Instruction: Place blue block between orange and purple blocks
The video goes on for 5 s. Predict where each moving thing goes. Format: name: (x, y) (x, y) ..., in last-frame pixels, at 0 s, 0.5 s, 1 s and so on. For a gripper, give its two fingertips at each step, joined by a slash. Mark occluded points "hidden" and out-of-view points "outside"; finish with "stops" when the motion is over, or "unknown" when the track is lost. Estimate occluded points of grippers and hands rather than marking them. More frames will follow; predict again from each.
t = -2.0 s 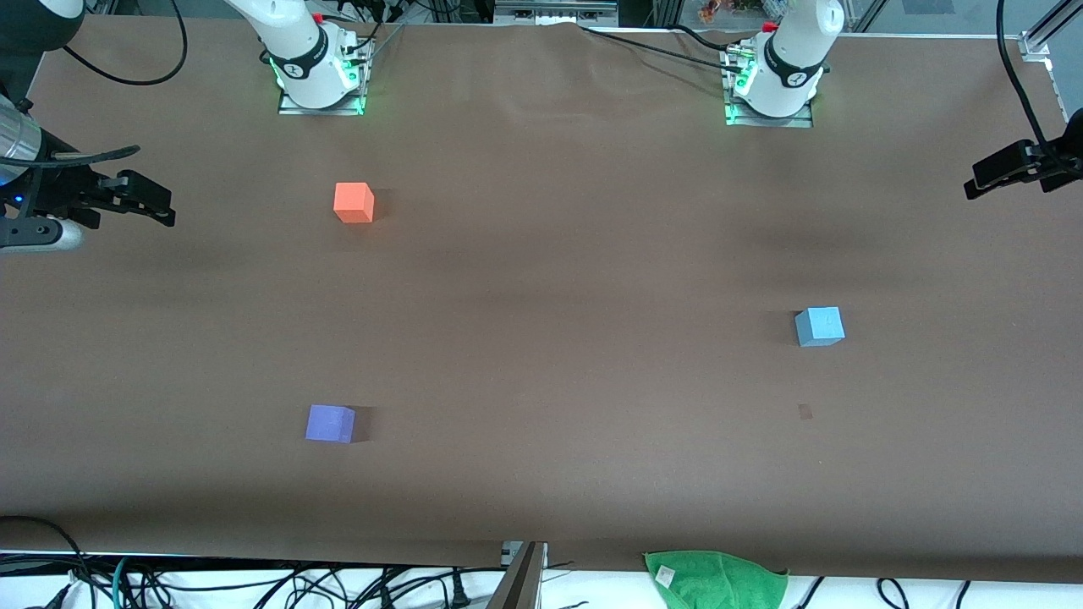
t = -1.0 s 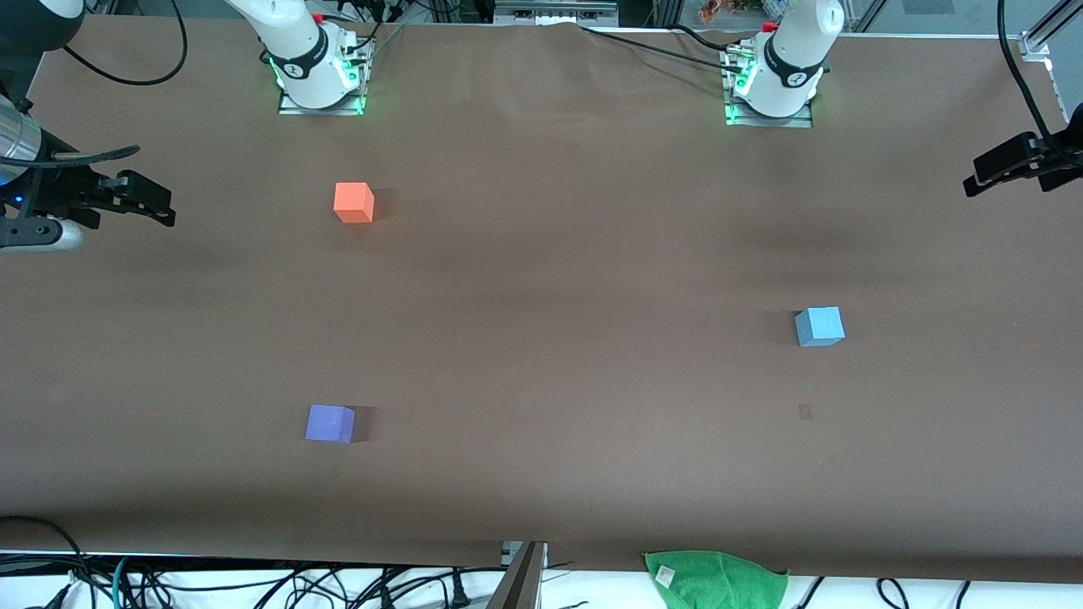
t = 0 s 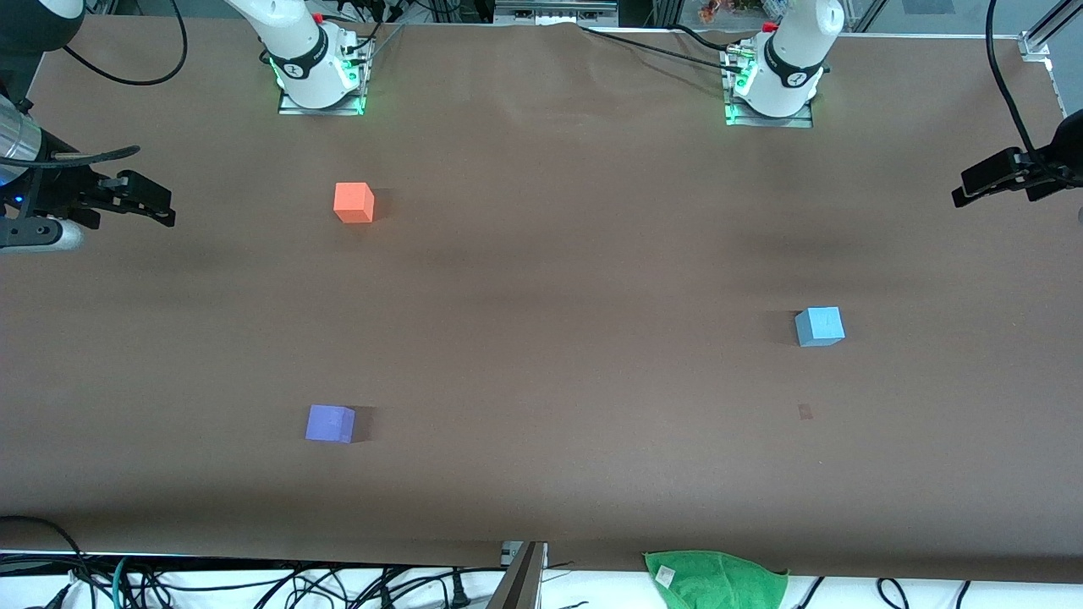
light blue block: (819, 326) (819, 326) (819, 326) (819, 326) (819, 326) (819, 326) (815, 329) (776, 331) (696, 320) hidden hidden
robot's left gripper: (957, 199)/(1026, 193) (955, 199)/(1023, 195) (949, 200)/(1017, 196) (861, 297)/(913, 294) (827, 329)/(874, 327) (806, 335)/(850, 334) (801, 335)/(841, 335) (783, 346)/(810, 343) (636, 316)/(661, 304) (542, 297)/(564, 284) (534, 306)/(570, 284)
robot's right gripper: (101, 223)/(170, 220) (101, 223)/(170, 220) (101, 223)/(170, 221) (101, 223)/(169, 221) (101, 223)/(169, 221) (101, 223)/(169, 221) (101, 223)/(169, 221) (102, 224)/(170, 222) (111, 227)/(178, 224) (117, 232)/(183, 229) (132, 242)/(195, 240)

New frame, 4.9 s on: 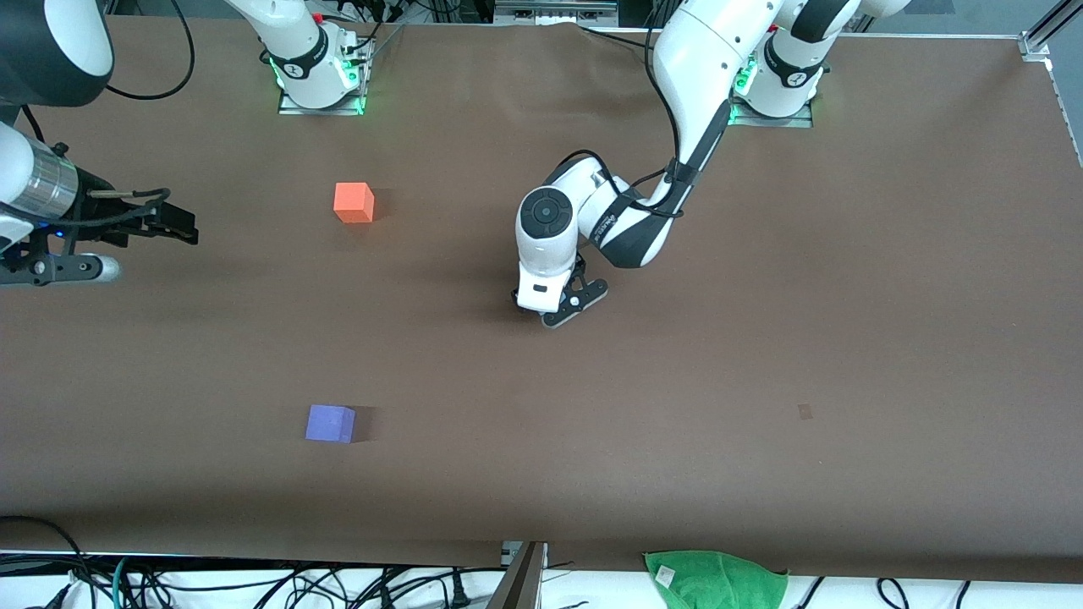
robot's left gripper: (531, 303)/(562, 284) (613, 323)/(657, 297) (768, 312)/(824, 292) (906, 262)/(970, 255) (935, 248)/(1000, 244) (936, 247)/(1002, 243) (939, 241)/(1006, 237) stops
robot's right gripper: (128, 240)/(192, 237) (146, 244)/(209, 242) (282, 254)/(340, 264) (408, 258)/(457, 279) (461, 274)/(499, 303) (504, 271)/(536, 302) (520, 270)/(550, 300) (526, 269)/(556, 297) (526, 278)/(556, 308) stops

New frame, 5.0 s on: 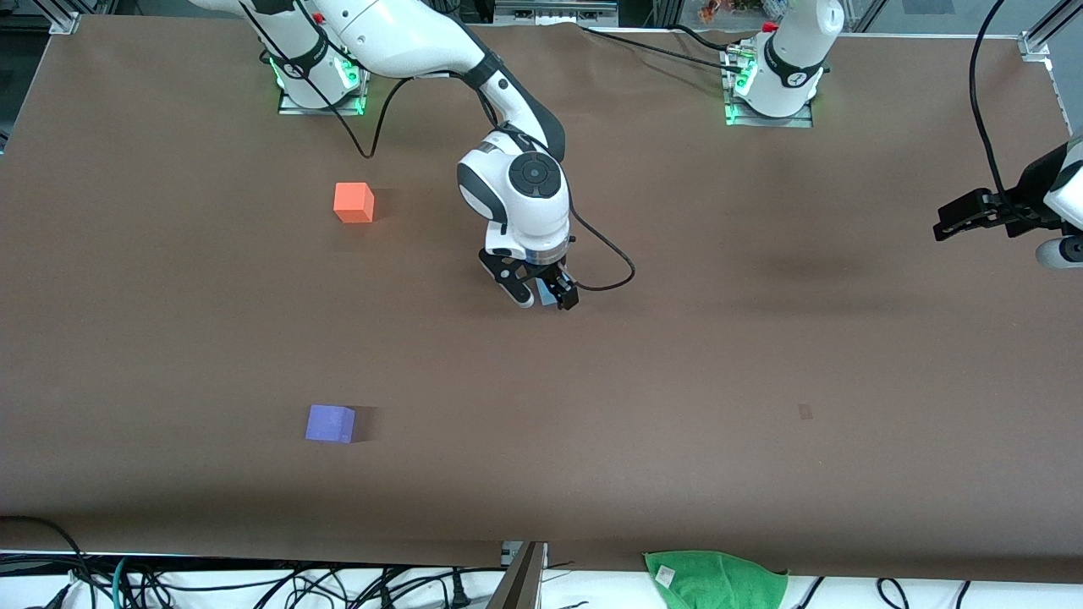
light blue block: (543, 286) (543, 286) (543, 286) (543, 286) (544, 286) (545, 286) (497, 296) (389, 309) (331, 307) (336, 302) (341, 301)
robot's left gripper: (939, 234)/(1006, 230) (934, 234)/(1000, 230) (930, 234)/(995, 230) (926, 235)/(992, 231) (919, 236)/(984, 233) stops
robot's right gripper: (532, 275)/(561, 305) (534, 272)/(558, 306) (539, 267)/(561, 302) (541, 264)/(562, 299) (537, 265)/(558, 300) (540, 273)/(554, 296) (504, 287)/(523, 306) (372, 302)/(401, 313) (296, 310)/(325, 314) (320, 305)/(348, 306) (326, 308)/(353, 307)

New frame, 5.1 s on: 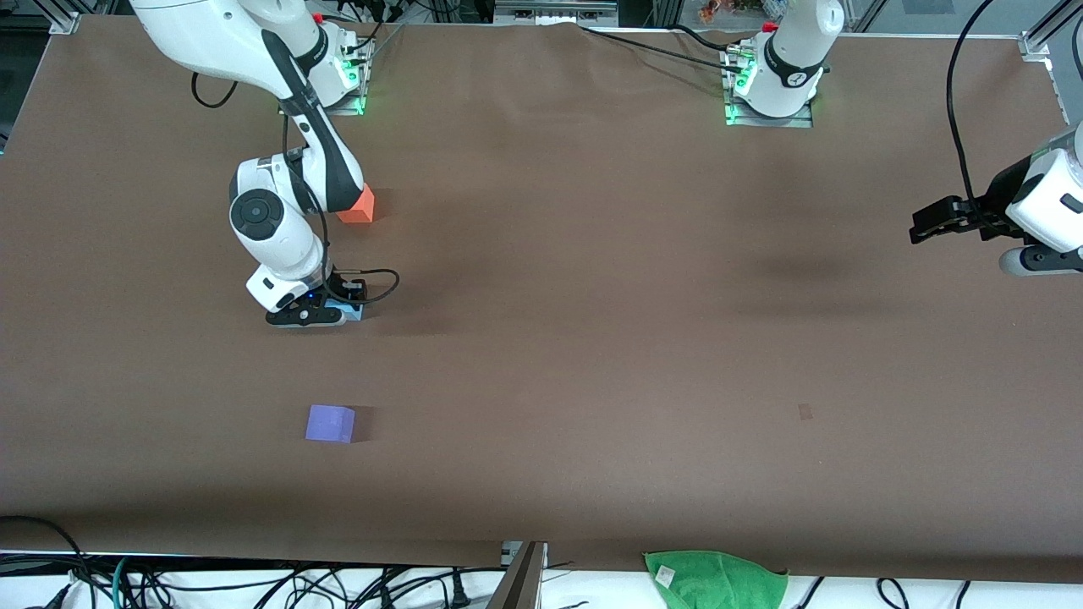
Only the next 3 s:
robot's left gripper: (914, 237)/(979, 233) (914, 237)/(979, 233) (914, 237)/(979, 233) (910, 234)/(974, 229) (888, 231)/(951, 223) stops
robot's right gripper: (325, 308)/(354, 308) (305, 308)/(351, 307) (226, 283)/(283, 278) (160, 240)/(227, 235) (147, 205)/(216, 200) (97, 174)/(168, 173) (100, 180)/(170, 179)

